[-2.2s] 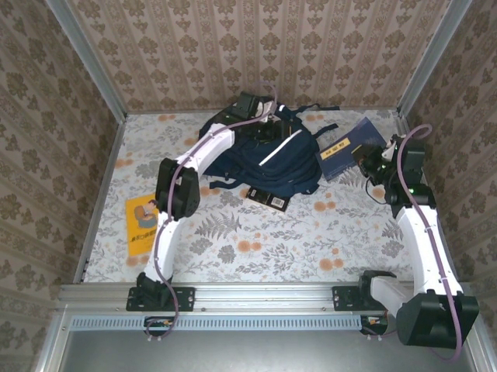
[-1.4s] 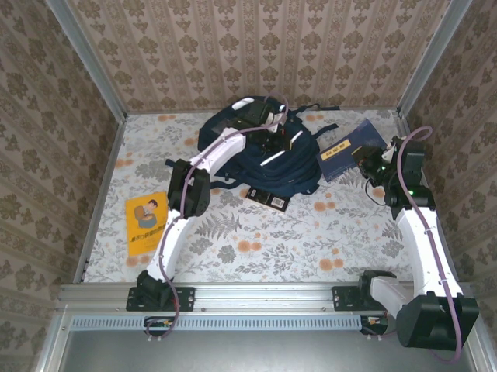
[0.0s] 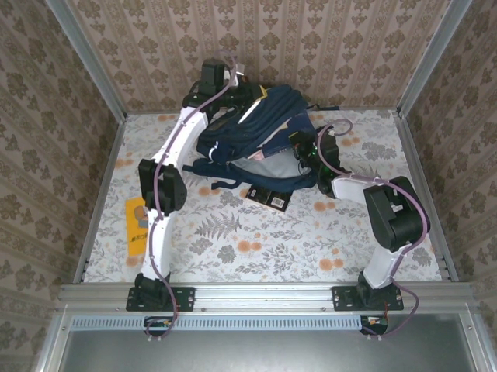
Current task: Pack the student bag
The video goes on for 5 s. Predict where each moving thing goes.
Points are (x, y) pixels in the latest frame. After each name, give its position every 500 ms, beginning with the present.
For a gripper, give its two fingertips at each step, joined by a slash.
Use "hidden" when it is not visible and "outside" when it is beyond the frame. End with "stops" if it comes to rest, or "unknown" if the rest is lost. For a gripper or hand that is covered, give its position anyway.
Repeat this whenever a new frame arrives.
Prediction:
blue book with yellow label: (285, 132) (268, 128) hidden hidden hidden hidden hidden hidden hidden hidden hidden
yellow book: (148, 223) (148, 223) (148, 223) (148, 223) (148, 223) (148, 223) (151, 223) (161, 222) (168, 223) stops
robot's left gripper: (265, 94)/(265, 94) (260, 91)/(260, 91) (257, 89)/(257, 89) (255, 92)/(255, 91) (205, 119)/(222, 108) (121, 206)/(136, 182) (126, 222)/(138, 199) (141, 220)/(154, 197) (156, 217)/(169, 195) stops
robot's right gripper: (291, 136)/(291, 138) (278, 125)/(278, 127) (246, 130)/(252, 142) (265, 144)/(281, 153) (296, 165)/(316, 170) (273, 182)/(293, 183) (268, 190)/(287, 189) (226, 208)/(244, 205) (190, 217)/(204, 220) (187, 213)/(197, 217) (189, 217)/(196, 219)

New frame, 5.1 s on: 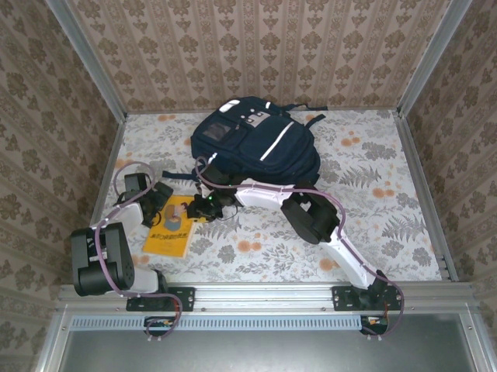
yellow book: (171, 225) (171, 225) (171, 222) (171, 221) (189, 218) (208, 215) (218, 214) (223, 212) (223, 209) (223, 188) (226, 157)
robot's left gripper: (156, 218)/(170, 196) (156, 217)/(170, 196) (157, 217)/(170, 196) (157, 217)/(170, 195) (158, 215)/(171, 194) (173, 226)/(188, 204) (191, 233)/(204, 212) (211, 225)/(219, 208) (212, 220)/(213, 217) (209, 216)/(210, 213) (212, 166)/(214, 165)
robot's right gripper: (188, 219)/(195, 221) (185, 219)/(192, 221) (179, 212)/(189, 217) (174, 208)/(186, 214) (183, 217)/(185, 218) (208, 207)/(211, 209) (225, 205)/(227, 207) (230, 197)/(232, 200) (231, 193)/(235, 203) (240, 169)/(257, 177) (259, 162)/(274, 173)

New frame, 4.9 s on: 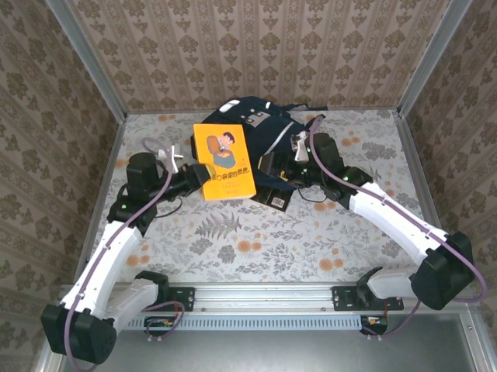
yellow book: (224, 161) (232, 143) (242, 129) (244, 129) (264, 129) (356, 139) (357, 158) (348, 160) (331, 152) (314, 144) (285, 136)
robot's left gripper: (212, 172)/(213, 171) (230, 152)/(231, 150) (238, 139)/(238, 137) (242, 138)/(243, 135) (249, 141)/(254, 132) (271, 115)/(284, 111) (279, 140)/(290, 137) (286, 142)/(292, 140) (290, 140)/(290, 140) (271, 105)/(271, 105) (260, 94)/(260, 94)
robot's right gripper: (260, 165)/(277, 173) (248, 157)/(255, 175) (255, 158)/(261, 178) (258, 138)/(259, 154) (274, 136)/(275, 139) (364, 146)/(365, 150) (360, 164)/(361, 168) (353, 165)/(354, 168) (350, 166)/(351, 169) (348, 160)/(350, 164) (283, 131)/(284, 133)

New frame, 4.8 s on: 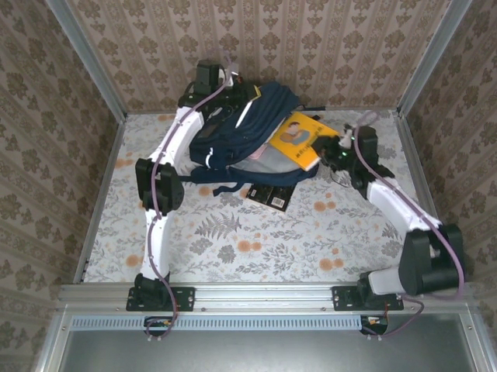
navy backpack: (252, 136) (250, 135) (221, 131) (201, 132) (197, 138) (197, 138) (197, 138) (197, 138) (197, 139) (197, 140) (204, 142)
yellow book: (304, 139) (256, 132) hidden hidden hidden hidden hidden hidden hidden hidden hidden
black book: (275, 182) (275, 182) (275, 182) (275, 182) (275, 182) (274, 181) (268, 176) (271, 174) (278, 177) (282, 179) (298, 179)
robot's left gripper: (259, 94)/(259, 94) (252, 89)/(252, 89) (223, 79)/(223, 79) (208, 97)/(217, 89) (251, 160)/(264, 155) (254, 177)/(265, 173) (252, 174)/(259, 171) (255, 175)/(262, 172) (254, 166)/(264, 162) (214, 104)/(226, 94) (223, 110)/(231, 101)
robot's right gripper: (311, 143)/(312, 146) (245, 129)/(257, 143) (286, 138)/(303, 148) (292, 171)/(309, 182) (284, 175)/(298, 188) (281, 173)/(293, 187) (283, 163)/(288, 179) (268, 165)/(273, 179) (282, 178)/(284, 181) (287, 183)/(289, 185) (288, 187)/(290, 189)

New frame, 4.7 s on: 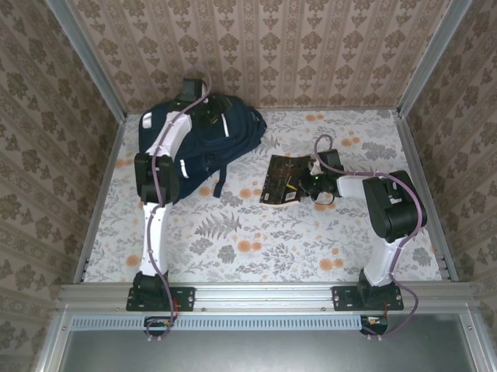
navy backpack: (197, 140) (208, 143) (219, 145) (235, 159) (241, 160) (245, 156) (249, 155) (249, 154) (250, 154) (250, 160) (250, 164)
black book: (284, 181) (307, 178) (330, 175) (325, 172) (308, 171) (290, 164) (276, 156) (266, 152) (266, 151) hidden hidden
robot's left gripper: (218, 116)/(228, 107) (227, 112)/(232, 106) (241, 121)/(241, 121) (249, 120)/(249, 120) (250, 116)/(250, 116) (260, 112)/(260, 112) (260, 110)/(260, 110) (257, 108)/(257, 108) (256, 107)/(256, 107) (259, 128)/(259, 128) (266, 165)/(275, 161)
robot's right gripper: (288, 185)/(290, 187) (288, 187)/(290, 190) (318, 179)/(321, 181) (328, 176)/(331, 178) (307, 176)/(309, 179) (289, 173)/(291, 176) (261, 147)/(263, 150) (261, 147)/(276, 159) (280, 155)/(293, 164) (319, 143)/(332, 152) (318, 157)/(331, 164)

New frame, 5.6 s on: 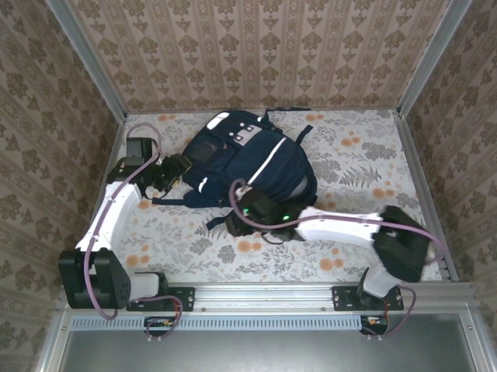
navy backpack: (249, 163) (249, 163) (249, 161) (251, 161) (253, 159) (254, 159) (255, 158) (260, 156) (270, 154) (279, 153) (280, 153)
robot's left gripper: (179, 178)/(188, 166) (175, 180)/(183, 167) (176, 179)/(184, 166) (185, 195)/(194, 181) (201, 195)/(207, 184) (205, 183)/(205, 183) (204, 182)/(204, 182) (216, 185)/(216, 185) (244, 193)/(244, 193) (247, 192)/(247, 192) (248, 191)/(248, 191)
robot's right gripper: (230, 222)/(244, 216) (220, 213)/(230, 211) (219, 207)/(229, 205) (232, 207)/(232, 207) (228, 206)/(229, 206) (229, 208)/(229, 208) (244, 215)/(245, 215) (246, 201)/(256, 201) (267, 218)/(278, 211) (275, 208)/(287, 201) (276, 195)/(283, 192)

